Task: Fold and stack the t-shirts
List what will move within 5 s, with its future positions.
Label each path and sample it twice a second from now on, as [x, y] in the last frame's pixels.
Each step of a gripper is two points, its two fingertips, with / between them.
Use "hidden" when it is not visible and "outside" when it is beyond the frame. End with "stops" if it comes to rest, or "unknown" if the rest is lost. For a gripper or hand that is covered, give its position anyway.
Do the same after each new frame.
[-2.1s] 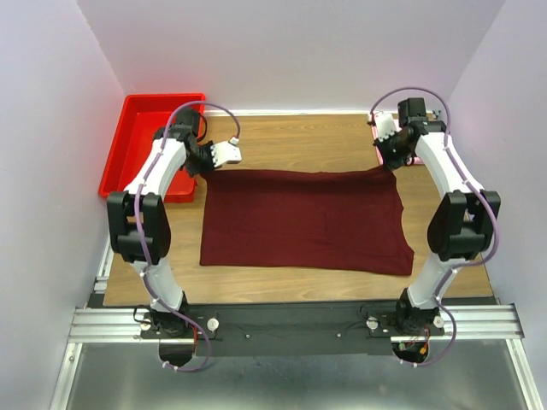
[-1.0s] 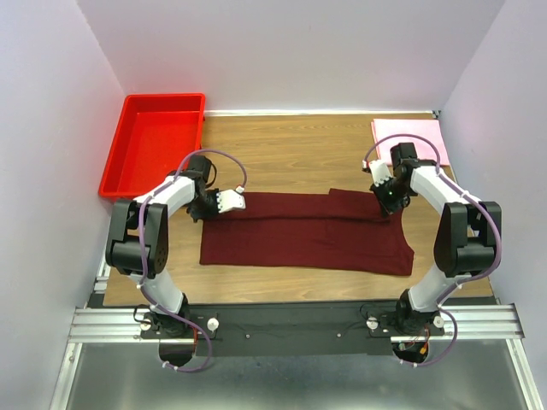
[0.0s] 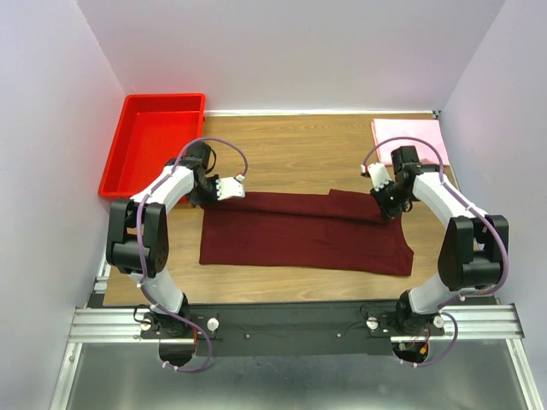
robot's left gripper: [202, 202]/[202, 202] [225, 166]/[227, 180] [300, 169]/[305, 179] [319, 185]/[324, 192] [326, 190]/[332, 196] [331, 193]/[334, 196] [336, 192]/[336, 192] [334, 219]/[334, 219] [324, 240]/[324, 240] [324, 224]/[324, 224] [316, 217]/[318, 222]
robot's right gripper: [383, 219]/[383, 219] [381, 217]/[389, 212] [376, 209]/[383, 208] [379, 202]/[385, 202] [379, 200]/[386, 200] [380, 199]/[381, 199] [383, 189]/[383, 189] [384, 222]/[384, 222] [384, 239]/[384, 239] [382, 232]/[382, 232] [383, 226]/[388, 224]

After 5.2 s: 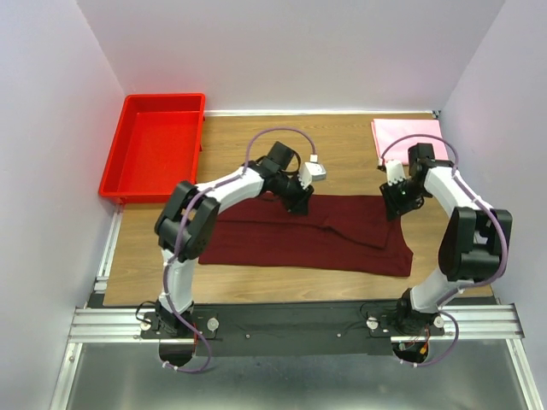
maroon t-shirt: [306, 232] [306, 232] [301, 227] [287, 212] [279, 195] [281, 189] [287, 192] [311, 211] [315, 217] [314, 217] [310, 209]
robot's left gripper: [306, 208]/[308, 214] [266, 186]/[268, 191] [236, 208]/[237, 212] [222, 215]/[223, 218] [223, 219]/[224, 223] [254, 213]/[255, 223] [263, 235]/[263, 241] [323, 271]/[321, 277] [308, 177]/[310, 184] [298, 169]/[299, 171] [272, 161]/[273, 161]
robot's right gripper: [387, 219]/[394, 216] [385, 231]/[390, 227] [380, 224]/[383, 221] [352, 168]/[354, 165] [333, 136]/[336, 132] [339, 129]/[349, 118] [354, 145]/[367, 134] [374, 162]/[389, 153] [351, 167]/[357, 164] [335, 173]/[340, 169] [325, 162]/[331, 158]

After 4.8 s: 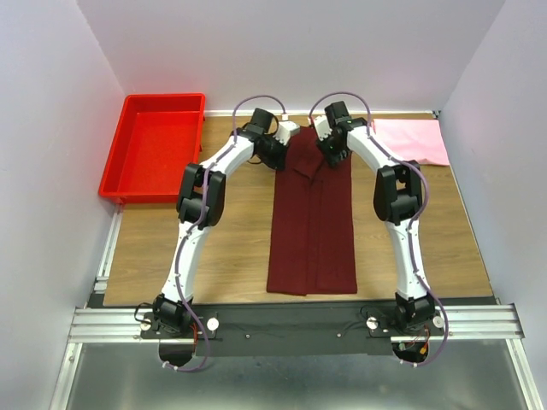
maroon t-shirt: [313, 214] [306, 203] [305, 202] [305, 202] [305, 202] [305, 202] [305, 202] [305, 205] [303, 201] [303, 185] [303, 177]
robot's left gripper: [281, 166]/[283, 167] [267, 159]/[270, 161] [246, 101]/[263, 122] [274, 207]/[271, 236] [277, 276]/[267, 292] [276, 272]/[269, 283] [275, 280]/[273, 283] [275, 285]/[275, 285] [285, 258]/[285, 258] [279, 213]/[279, 213] [272, 180]/[272, 180]
robot's right gripper: [329, 167]/[334, 163] [320, 158]/[331, 149] [322, 120]/[344, 103] [334, 210]/[339, 180] [348, 280]/[342, 264] [349, 285]/[342, 271] [344, 279]/[341, 274] [342, 277]/[342, 277] [339, 263]/[339, 263] [338, 217]/[338, 217] [330, 189]/[330, 189]

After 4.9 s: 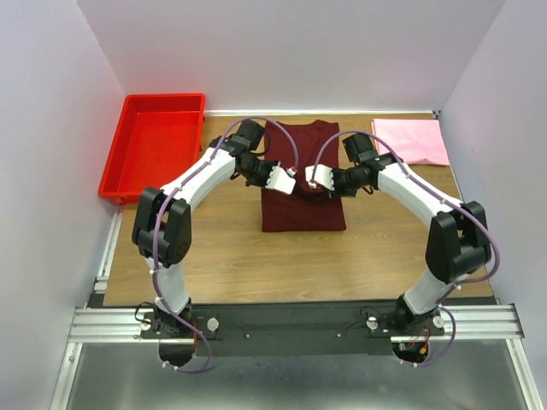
maroon t-shirt: [303, 178] [303, 175] [303, 173] [303, 173] [303, 173] [303, 173] [303, 171] [303, 160] [303, 201] [303, 203] [299, 207]
robot's left gripper: [273, 184]/[273, 184] [273, 173]/[273, 173] [273, 171]/[273, 171] [259, 150]/[258, 160] [267, 202]/[264, 213] [270, 214]/[267, 224] [268, 219]/[268, 219] [269, 192]/[269, 192] [270, 244]/[270, 244] [267, 198]/[267, 198] [267, 201]/[267, 201]
robot's right gripper: [331, 193]/[331, 193] [330, 179]/[330, 179] [331, 177]/[331, 177] [340, 171]/[342, 160] [335, 215]/[335, 205] [335, 226]/[335, 218] [335, 218]/[335, 218] [339, 192]/[339, 192] [351, 234]/[351, 234] [342, 206]/[342, 206] [332, 205]/[332, 205]

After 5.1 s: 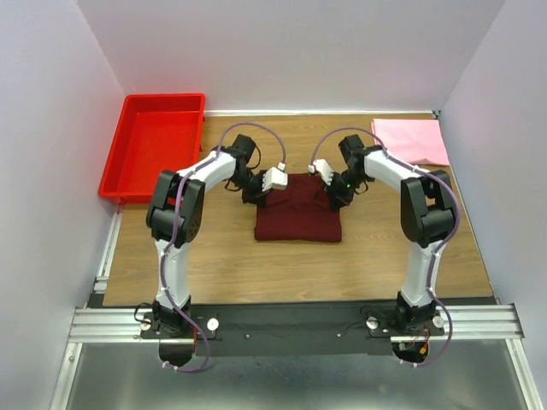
maroon t-shirt: [298, 208] [289, 249] [289, 249] [289, 248] [290, 247] [291, 245] [291, 240] [292, 237] stops
robot's left gripper: [265, 207]/[265, 207] [259, 223]/[256, 234] [289, 229]/[284, 241] [294, 236]/[290, 246] [295, 238]/[295, 238] [297, 230]/[297, 230] [301, 215]/[301, 215] [300, 199]/[300, 199] [277, 187]/[276, 196] [265, 186]/[264, 195] [268, 194]/[267, 203]
robot's right gripper: [332, 210]/[332, 210] [326, 249]/[329, 234] [304, 216]/[309, 215] [296, 207]/[300, 206] [296, 211]/[300, 210] [296, 216]/[299, 216] [296, 218]/[299, 218] [297, 219]/[299, 218] [297, 209]/[304, 205] [319, 185]/[329, 174] [324, 211]/[330, 202]

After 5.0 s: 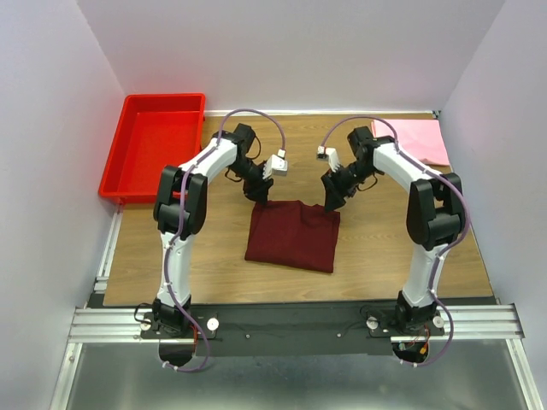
maroon t-shirt: [292, 236] [292, 236] [292, 234] [292, 227] [291, 218] stops
robot's left gripper: [268, 195]/[267, 204] [268, 200]/[267, 208] [266, 203]/[266, 203] [254, 192]/[254, 192] [253, 190]/[253, 190] [254, 164]/[260, 183] [280, 238]/[283, 243] [273, 234]/[275, 232] [253, 228]/[258, 235] [252, 231]/[258, 237] [248, 200]/[255, 212]
robot's right gripper: [324, 212]/[330, 203] [325, 219]/[328, 213] [331, 214]/[331, 214] [337, 207]/[337, 207] [331, 197]/[331, 196] [314, 181]/[329, 171] [291, 232]/[299, 234] [307, 235]/[314, 243] [313, 220]/[322, 223] [312, 233]/[321, 236] [316, 216]/[325, 215]

